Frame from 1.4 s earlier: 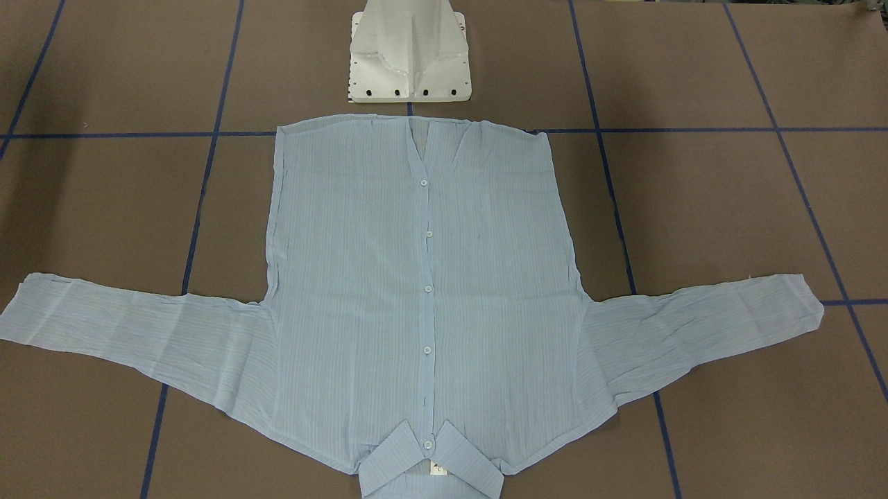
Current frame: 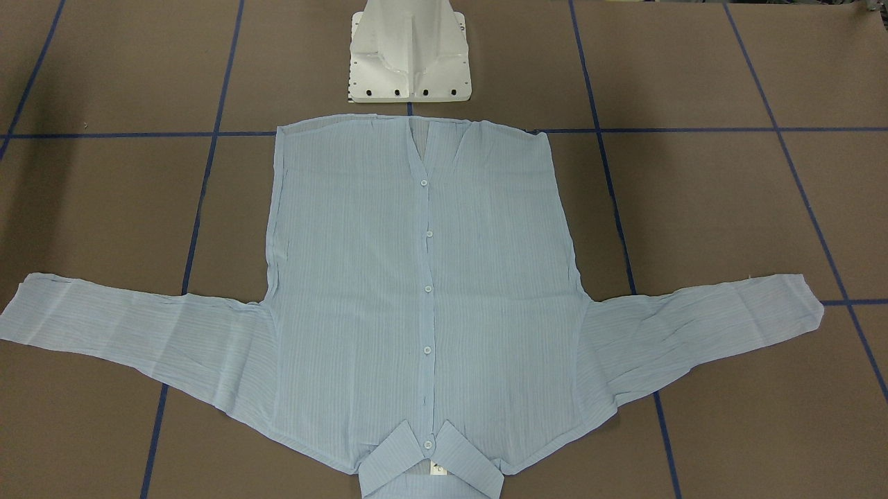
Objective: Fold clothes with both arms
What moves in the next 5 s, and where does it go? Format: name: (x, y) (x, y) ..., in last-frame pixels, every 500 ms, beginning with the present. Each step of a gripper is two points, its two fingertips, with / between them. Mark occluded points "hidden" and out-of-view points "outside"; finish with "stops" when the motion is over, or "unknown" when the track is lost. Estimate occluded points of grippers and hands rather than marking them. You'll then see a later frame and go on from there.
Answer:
light blue button-up shirt: (420, 305) (420, 305) (420, 305) (420, 305) (420, 305) (421, 305) (426, 305) (432, 305) (442, 305) (449, 304) (452, 303)
robot's right gripper: outside outside outside (21, 307)/outside (30, 315)/outside (22, 317)/(11, 316) (32, 315)/(31, 315) (107, 328)/(107, 328) (287, 331)/(286, 331) (424, 310)/(423, 310) (479, 287)/(478, 287)

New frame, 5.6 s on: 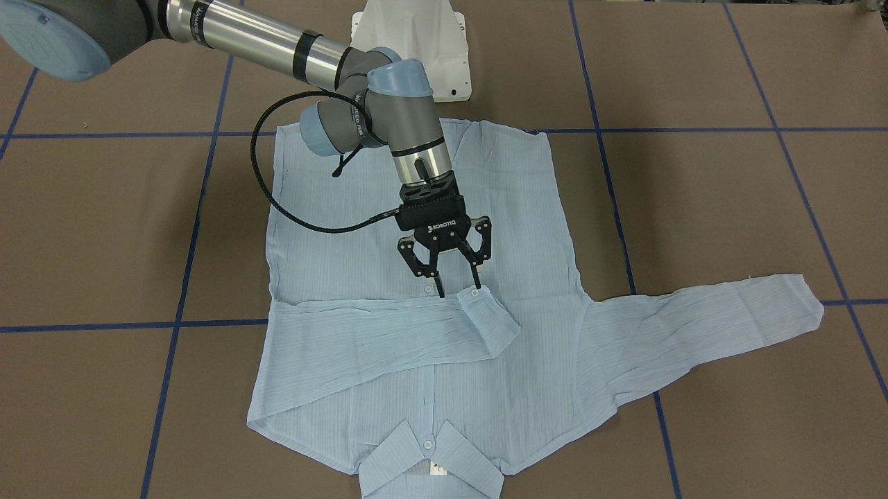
robot's left gripper: outside outside outside/(838, 221) (847, 268)/(806, 263) (836, 281)/(803, 278) (826, 287)/(800, 284) (814, 285)/(788, 282) (814, 284)/(788, 281) (810, 283)/(787, 280) (798, 280)/(798, 280) (782, 277)/(781, 277)
robot's right gripper: (467, 290)/(426, 298) (351, 306)/(286, 313) (135, 311)/(58, 327) (29, 308)/outside (23, 307)/outside stops

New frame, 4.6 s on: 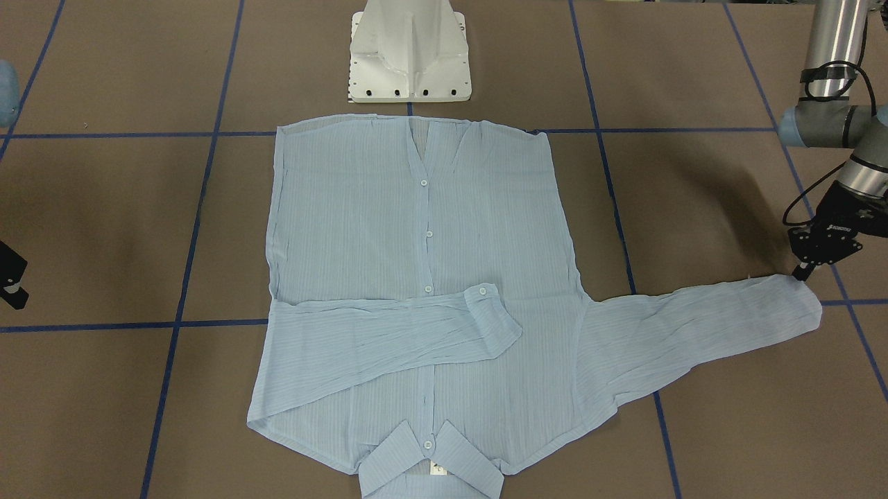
light blue button-up shirt: (457, 302) (451, 302) (445, 302) (435, 301) (427, 299) stops
robot's left gripper: (796, 279)/(796, 279) (768, 274)/(768, 274) (663, 280)/(662, 279) (468, 277)/(467, 277) (394, 268)/(394, 268) (353, 258)/(352, 258) (360, 249)/(331, 234) (422, 213)/(375, 189) (502, 179)/(458, 156) (576, 166)/(533, 151) (581, 155)/(539, 148)
robot's right gripper: (22, 304)/outside (23, 300)/outside (23, 299)/outside (22, 299)/outside (22, 299)/outside (22, 299)/outside (25, 297)/outside (96, 269)/(27, 279) (216, 199)/(160, 202) (272, 157)/(224, 157) (273, 153)/(225, 153)

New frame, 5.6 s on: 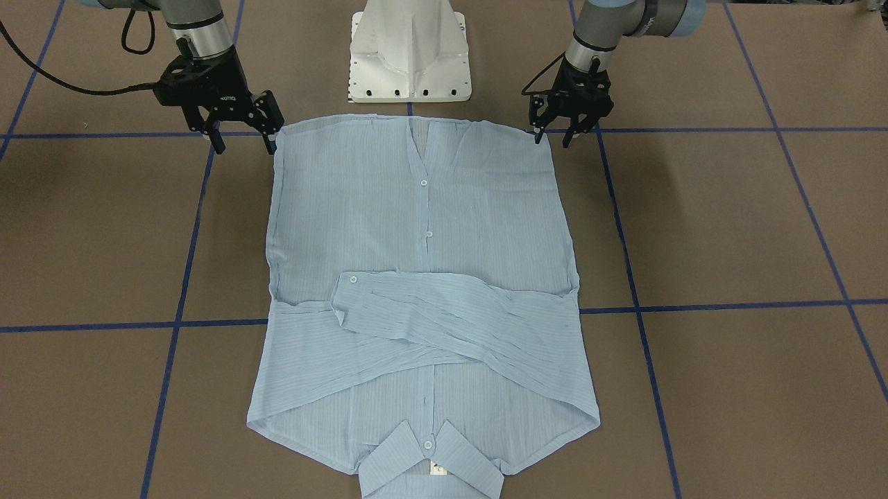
robot's left gripper: (561, 146)/(536, 142) (550, 142)/(535, 139) (548, 144)/(533, 142) (545, 144)/(537, 143) (537, 143)/(537, 143) (529, 142)/(529, 142) stops
robot's right gripper: (272, 154)/(224, 153) (273, 154)/(225, 154) (273, 154)/(226, 153) (274, 153)/(227, 153) (272, 152)/(226, 151) (285, 141)/(245, 140) (290, 140)/(257, 139) (291, 138)/(265, 136) (285, 137)/(262, 135) (284, 135)/(268, 134) (285, 134)/(271, 133)

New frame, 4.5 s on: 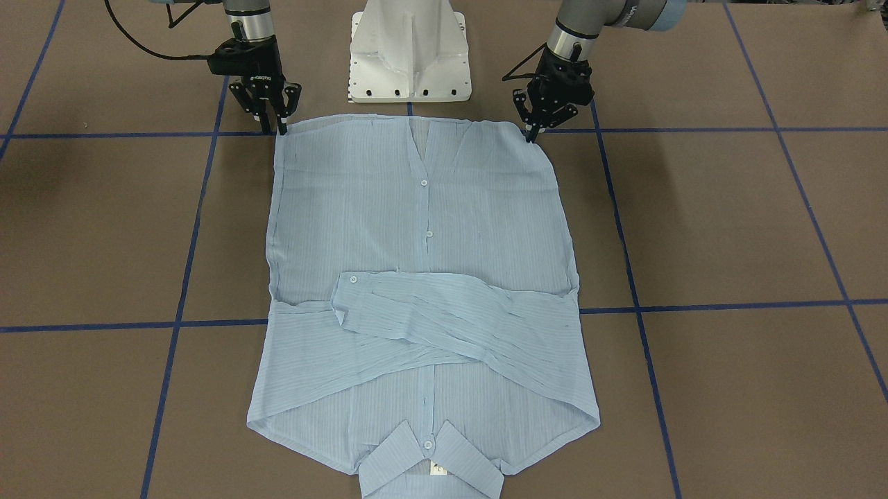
light blue button-up shirt: (425, 299) (425, 299) (425, 299) (425, 299) (412, 267) (410, 233) (412, 198) (413, 230) (414, 245) (415, 258) (416, 272)
robot's left gripper: (528, 142)/(528, 142) (528, 141)/(528, 141) (528, 141)/(528, 141) (527, 140)/(527, 140) (522, 103)/(521, 103) (537, 3)/(537, 2) (527, 36)/(527, 36) (543, 97)/(543, 96) (550, 188)/(550, 188) (557, 280)/(556, 280) (573, 316)/(573, 316)
robot's right gripper: (284, 135)/(268, 134) (285, 134)/(271, 133) (284, 133)/(275, 132) (278, 135)/(278, 135) (257, 99)/(257, 99) (256, 12)/(256, 12) (264, 29)/(264, 29) (261, 75)/(261, 75) (261, 191)/(261, 191) (261, 288)/(261, 288) (252, 303)/(252, 303)

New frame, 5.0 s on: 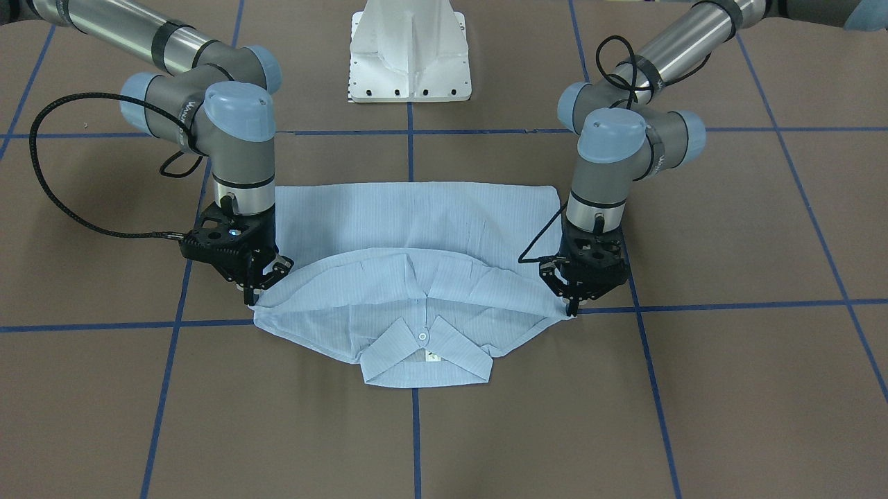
light blue button-up shirt: (416, 273) (417, 274) (418, 274) (418, 274) (418, 274) (429, 276) (461, 279) (493, 283) (520, 295) (538, 319) (556, 344)
robot's left gripper: (574, 317)/(574, 317) (582, 322)/(582, 322) (593, 313)/(565, 307) (601, 256)/(552, 241) (572, 214)/(529, 201) (553, 204)/(520, 195) (538, 199)/(538, 199) (595, 219)/(594, 219) (698, 335)/(697, 335) (676, 442)/(675, 442) (685, 448)/(664, 442)
robot's right gripper: (251, 303)/(251, 303) (248, 302)/(248, 302) (260, 305)/(229, 298) (272, 301)/(217, 292) (273, 301)/(218, 293) (273, 302)/(218, 293) (274, 301)/(219, 292) (276, 300)/(221, 291) (286, 297)/(232, 289) (304, 292)/(250, 284) (345, 287)/(292, 280)

